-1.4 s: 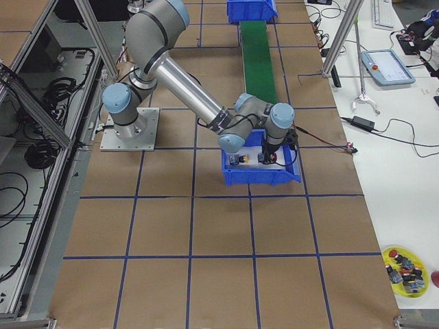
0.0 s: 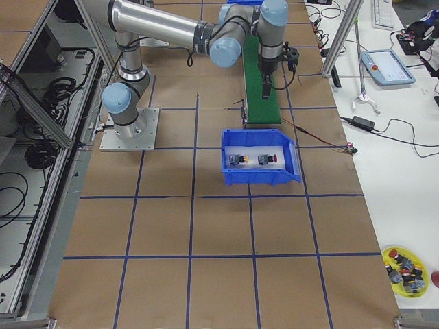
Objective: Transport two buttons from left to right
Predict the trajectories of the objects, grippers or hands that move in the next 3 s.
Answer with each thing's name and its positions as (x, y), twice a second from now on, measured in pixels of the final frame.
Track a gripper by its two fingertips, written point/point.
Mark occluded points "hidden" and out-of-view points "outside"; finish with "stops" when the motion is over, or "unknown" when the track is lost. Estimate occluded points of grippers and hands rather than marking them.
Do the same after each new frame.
robot's right gripper: (264, 80)/(264, 96) (250, 51)/(249, 65) (240, 46)/(240, 60) (234, 43)/(233, 57) stops

